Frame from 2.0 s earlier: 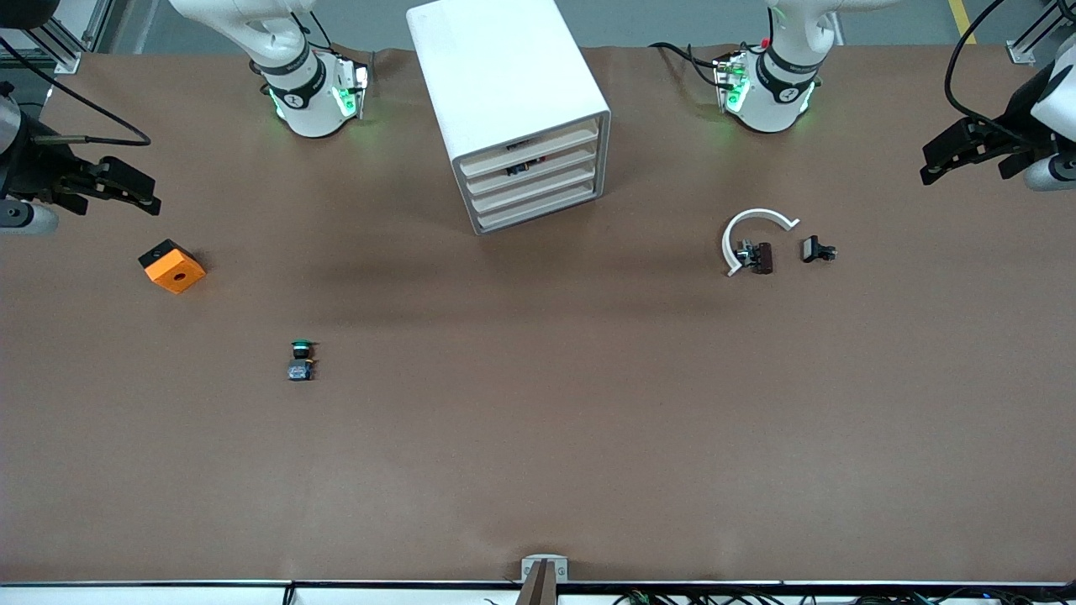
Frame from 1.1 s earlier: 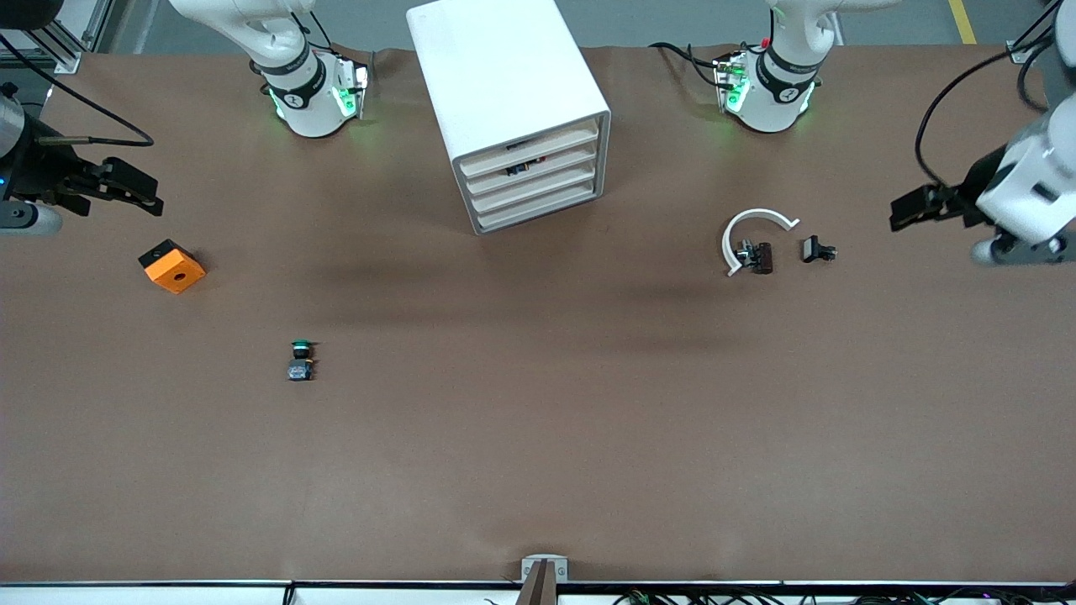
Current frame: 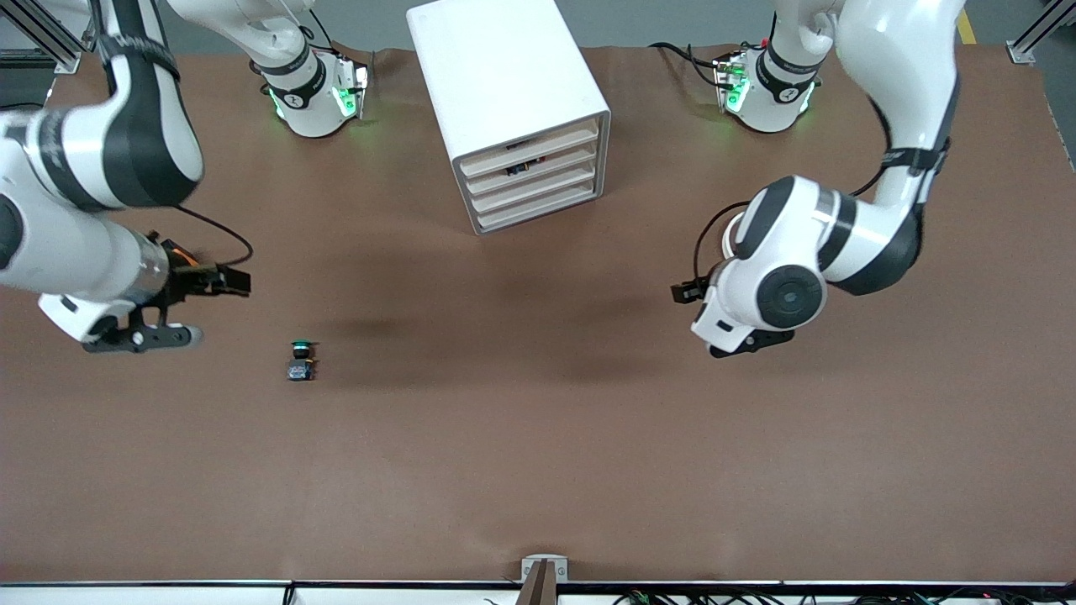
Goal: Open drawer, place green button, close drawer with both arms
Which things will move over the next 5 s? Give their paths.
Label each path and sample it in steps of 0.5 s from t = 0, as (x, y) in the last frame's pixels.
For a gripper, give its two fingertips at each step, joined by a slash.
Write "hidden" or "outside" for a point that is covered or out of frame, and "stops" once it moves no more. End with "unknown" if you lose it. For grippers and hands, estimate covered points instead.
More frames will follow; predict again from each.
green push button: (301, 360) (301, 360) (301, 360) (301, 360) (301, 360) (300, 360) (294, 357) (291, 332) (310, 293) (382, 260) (453, 237)
white drawer: (519, 166) (519, 166) (519, 166) (519, 166) (519, 166) (519, 166) (519, 166) (519, 166) (519, 166) (523, 174) (530, 187)
robot's left gripper: (684, 286)/(733, 272) (630, 283)/(665, 252) (590, 279)/(603, 237) (551, 252)/(555, 212) (540, 228)/(543, 190) (542, 216)/(544, 179) (542, 209)/(542, 177) (535, 196)/(535, 174) (534, 185)/(534, 179) (538, 196)/(538, 191) (546, 221)/(546, 216)
robot's right gripper: (186, 296)/(245, 292) (233, 352)/(284, 348) (248, 370)/(296, 367) (265, 373)/(310, 370) (271, 372)/(313, 370) (285, 373)/(304, 371) (280, 377)/(300, 375) (277, 347)/(299, 345) (291, 308)/(315, 308) (367, 263)/(391, 270) (426, 232)/(447, 243)

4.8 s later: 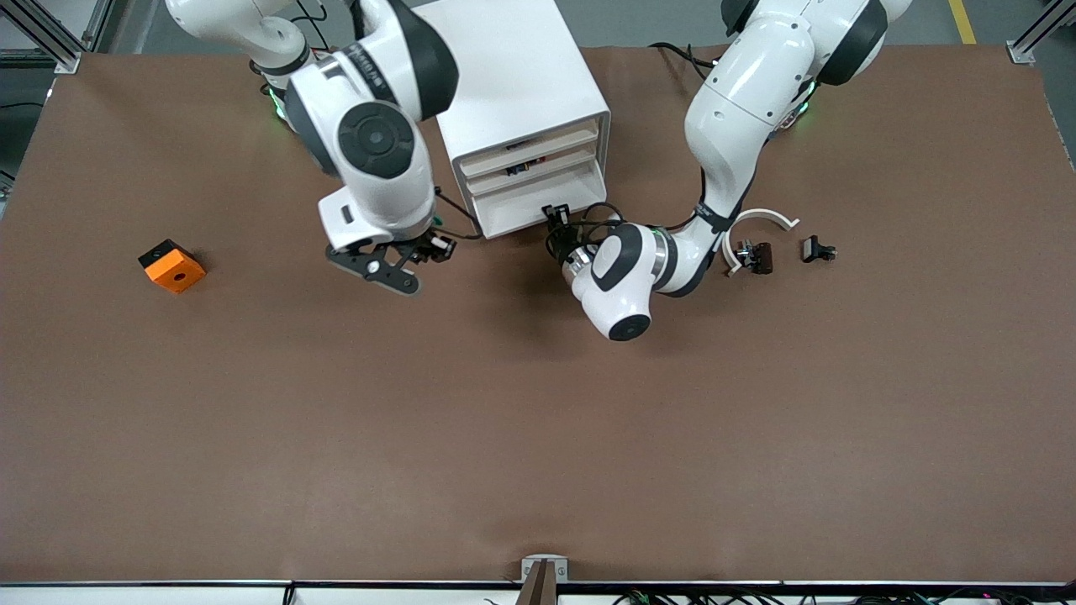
green push button: (430, 242) (485, 230) (517, 227) (544, 223) (549, 225) (551, 227) (549, 228) (548, 227) (548, 225) (545, 220) (543, 214)
white drawer: (526, 180) (535, 198) (538, 209) (541, 217) (541, 217) (541, 217) (541, 217) (541, 217) (541, 216) (539, 210) (536, 205)
robot's left gripper: (543, 212)/(543, 206) (549, 233)/(549, 228) (556, 254)/(555, 245) (576, 305)/(572, 268) (628, 358)/(623, 312) (657, 358)/(669, 311) (650, 342)/(685, 306) (623, 320)/(662, 295) (584, 290)/(624, 272) (570, 279)/(609, 263) (543, 256)/(583, 242)
robot's right gripper: (402, 245)/(425, 254) (454, 227)/(474, 239) (489, 222)/(506, 236) (521, 216)/(534, 231) (529, 215)/(540, 231) (532, 222)/(543, 238) (530, 219)/(548, 244) (502, 194)/(527, 236) (404, 161)/(445, 203) (235, 166)/(291, 186) (112, 221)/(171, 221)

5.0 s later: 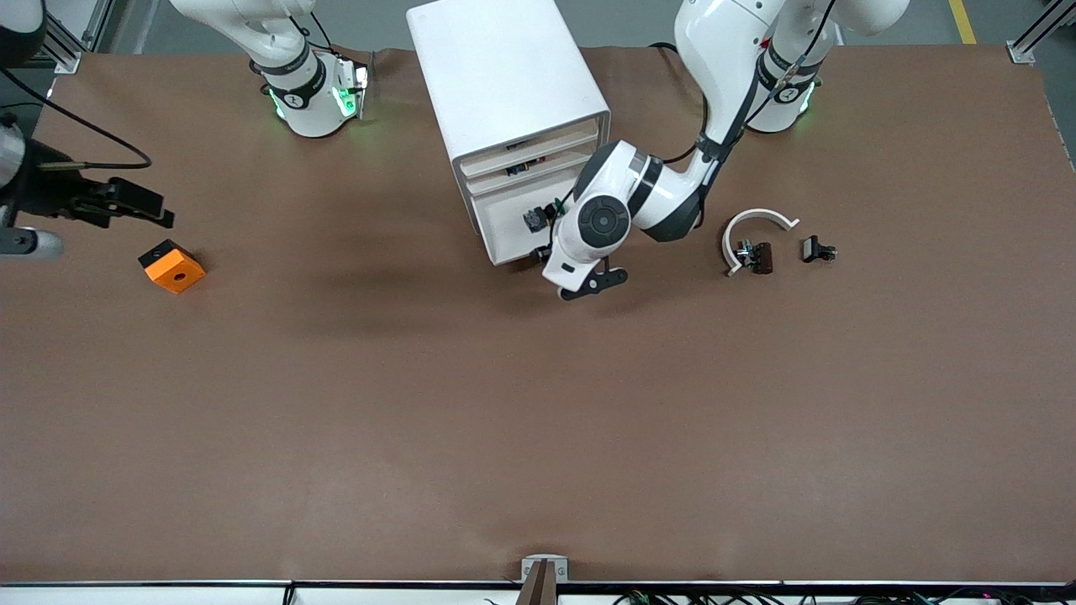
white drawer: (536, 205) (524, 176) (519, 166) stops
robot's left gripper: (543, 255)/(583, 242) (522, 229)/(562, 218) (510, 209)/(550, 198) (511, 210)/(550, 198) (554, 268)/(596, 253) (649, 285)/(697, 266) (782, 265)/(838, 247) (885, 244)/(947, 233) (921, 204)/(988, 194) (924, 181)/(994, 172) (925, 178)/(995, 168)
robot's right gripper: (111, 221)/(170, 221) (86, 218)/(151, 217) (80, 194)/(148, 195) (73, 184)/(142, 185) stops

